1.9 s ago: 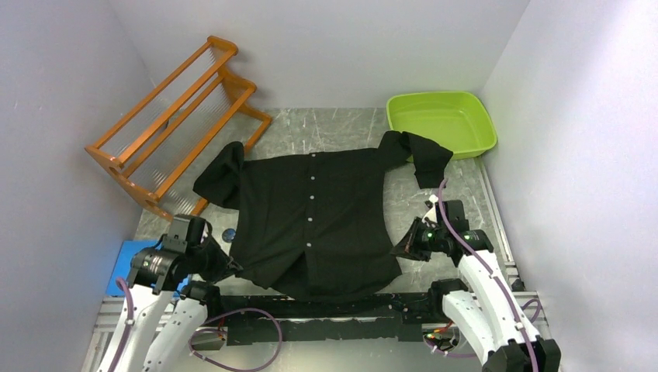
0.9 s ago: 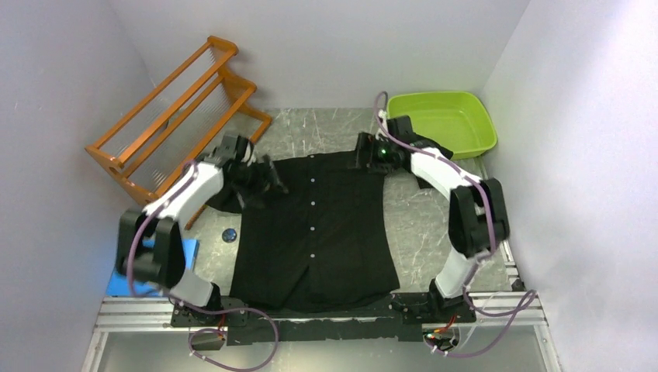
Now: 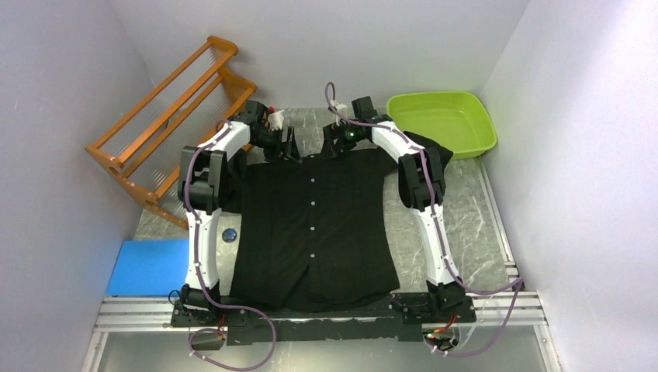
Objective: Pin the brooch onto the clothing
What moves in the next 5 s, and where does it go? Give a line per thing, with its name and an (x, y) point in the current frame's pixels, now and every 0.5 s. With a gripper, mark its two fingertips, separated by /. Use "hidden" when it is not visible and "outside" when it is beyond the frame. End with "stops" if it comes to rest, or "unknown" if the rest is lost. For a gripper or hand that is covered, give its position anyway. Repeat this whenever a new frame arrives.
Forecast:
black button-up shirt: (316, 225) (316, 225) (316, 226) (314, 241) (314, 242) (314, 243) (314, 243) (314, 241) (314, 239) stops
robot's left gripper: (287, 164)/(302, 162) (293, 163)/(293, 163) (288, 166)/(288, 166) (268, 190)/(285, 193) (272, 186)/(292, 187) (286, 188)/(306, 184) (287, 211)/(301, 207) (299, 195)/(299, 195) (301, 181)/(301, 181) (303, 174)/(303, 174) (304, 157)/(304, 157)
robot's right gripper: (320, 158)/(333, 152) (323, 160)/(324, 160) (327, 169)/(328, 168) (322, 205)/(333, 196) (314, 192)/(327, 187) (316, 206)/(325, 202) (317, 207)/(326, 204) (335, 198)/(347, 197) (323, 183)/(337, 182) (315, 183)/(325, 187) (322, 169)/(322, 169)

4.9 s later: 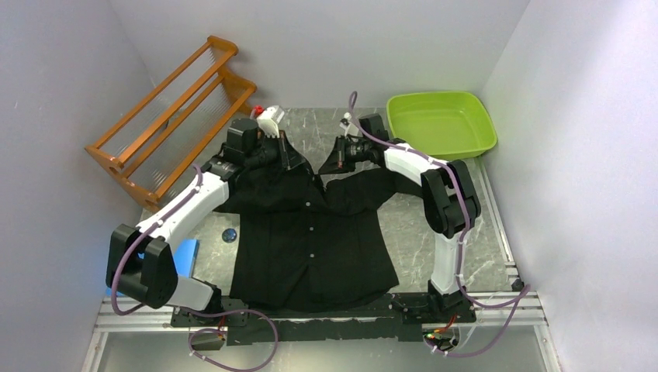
black button-up shirt: (311, 234) (309, 229) (307, 221) (307, 221) (307, 221) (310, 217) stops
robot's left gripper: (304, 159)/(304, 159) (295, 136)/(295, 136) (296, 111)/(296, 111) (297, 114)/(297, 114) (297, 115)/(297, 115) (296, 115)/(296, 115) (289, 111)/(297, 110) (281, 116)/(298, 114) (263, 184)/(286, 178) (231, 235)/(252, 217) (216, 245)/(232, 229)
robot's right gripper: (320, 172)/(320, 172) (333, 146)/(341, 150) (346, 153)/(361, 155) (364, 165)/(383, 163) (376, 169)/(376, 169) (392, 143)/(392, 143) (413, 130)/(413, 130) (384, 134)/(412, 136) (361, 188)/(384, 190) (352, 195)/(373, 196) (349, 197)/(370, 198)

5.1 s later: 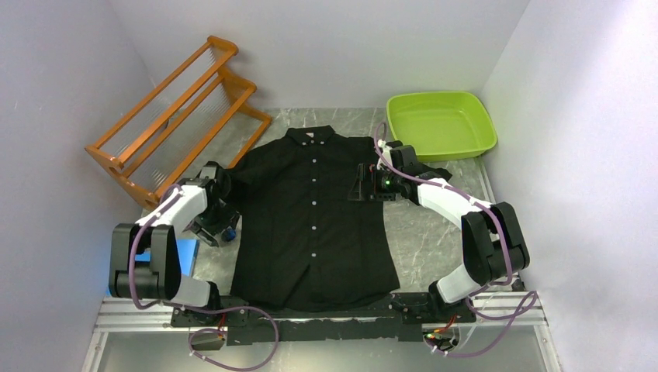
round blue brooch with white back: (229, 235) (229, 235) (229, 235) (229, 235) (228, 235) (229, 230) (269, 218) (317, 225) (325, 223) (336, 213) (339, 206)
robot's left gripper: (217, 245)/(232, 229) (220, 239)/(233, 226) (223, 243)/(236, 228) (223, 243)/(235, 230) (224, 242)/(233, 232) (225, 237)/(234, 228) (266, 219)/(277, 215) (314, 218)/(324, 222) (323, 215)/(332, 221) (304, 213)/(328, 222) (290, 219)/(311, 209)
robot's right gripper: (349, 197)/(369, 198) (348, 198)/(368, 198) (348, 197)/(368, 198) (347, 197)/(368, 197) (347, 196)/(368, 197) (346, 196)/(366, 196) (341, 198)/(359, 198) (330, 202)/(342, 206) (326, 213)/(327, 214) (334, 211)/(334, 211) (335, 201)/(336, 200)

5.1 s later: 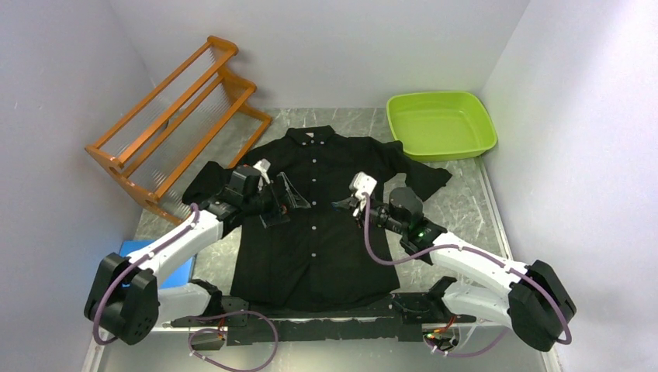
round blue brooch with white back: (338, 204) (329, 223) (328, 227) (330, 223) (331, 222) (328, 220) (309, 215) (312, 211) (319, 214) stops
robot's left gripper: (289, 218)/(309, 205) (306, 213)/(316, 196) (320, 215)/(326, 206) (321, 218)/(324, 212) (325, 223)/(326, 221) (325, 219)/(325, 219) (304, 213)/(304, 213) (308, 209)/(308, 209) (316, 211)/(316, 211) (316, 213)/(316, 213) (310, 205)/(316, 217)
robot's right gripper: (335, 205)/(336, 204) (329, 224)/(329, 223) (324, 229)/(324, 228) (326, 225)/(326, 224) (326, 225)/(326, 225) (325, 232)/(329, 214) (331, 201)/(357, 174) (329, 223)/(336, 199) (322, 220)/(321, 211) (319, 217)/(318, 211) (319, 214)/(319, 214)

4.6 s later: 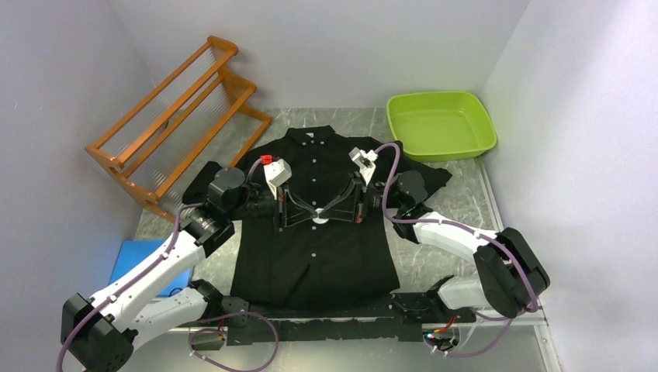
round blue brooch with white back: (320, 216) (321, 214) (322, 212) (322, 208) (321, 208) (319, 208) (316, 205) (318, 205) (318, 205) (316, 205) (317, 195)
robot's left gripper: (317, 213)/(317, 213) (307, 208)/(313, 220) (317, 212)/(321, 223) (319, 211)/(319, 211) (317, 210)/(317, 210) (318, 212)/(318, 212) (314, 209)/(314, 209) (314, 212)/(314, 212) (315, 209)/(315, 209) (311, 209)/(311, 209) (314, 196)/(314, 196)
robot's right gripper: (318, 214)/(318, 213) (321, 212)/(321, 211) (321, 210)/(321, 209) (323, 220)/(320, 200) (324, 218)/(322, 204) (319, 208)/(319, 204) (315, 204)/(315, 204) (316, 209)/(316, 206) (328, 231)/(333, 201) (326, 204)/(339, 186) (333, 186)/(340, 189)

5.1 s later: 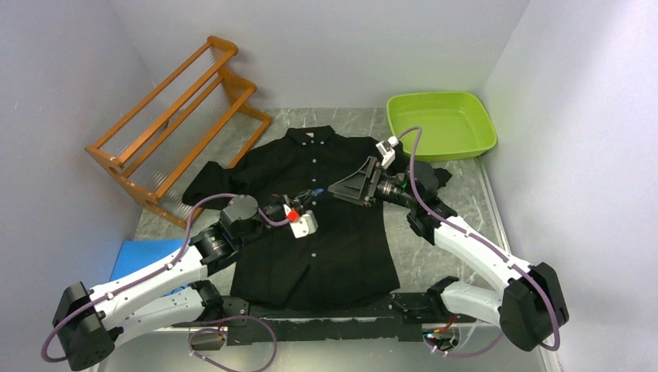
round blue brooch with white back: (317, 191) (316, 192) (316, 192) (315, 194) (313, 195) (313, 196) (314, 194) (318, 197) (330, 205) (326, 207) (323, 207)
robot's left gripper: (311, 192)/(311, 192) (312, 192)/(312, 192) (312, 192)/(312, 192) (311, 194)/(311, 194) (309, 196)/(309, 196) (310, 197)/(310, 197) (309, 197)/(309, 197) (301, 190)/(318, 218) (295, 203)/(312, 209) (321, 210)/(323, 214) (323, 211)/(323, 211)
robot's right gripper: (329, 188)/(334, 193) (318, 193)/(320, 196) (316, 192)/(317, 195) (315, 196)/(320, 202) (317, 193)/(320, 196) (315, 194)/(318, 198) (314, 197)/(314, 197) (323, 205)/(323, 205) (336, 209)/(336, 209) (330, 213)/(330, 213) (328, 213)/(330, 206)

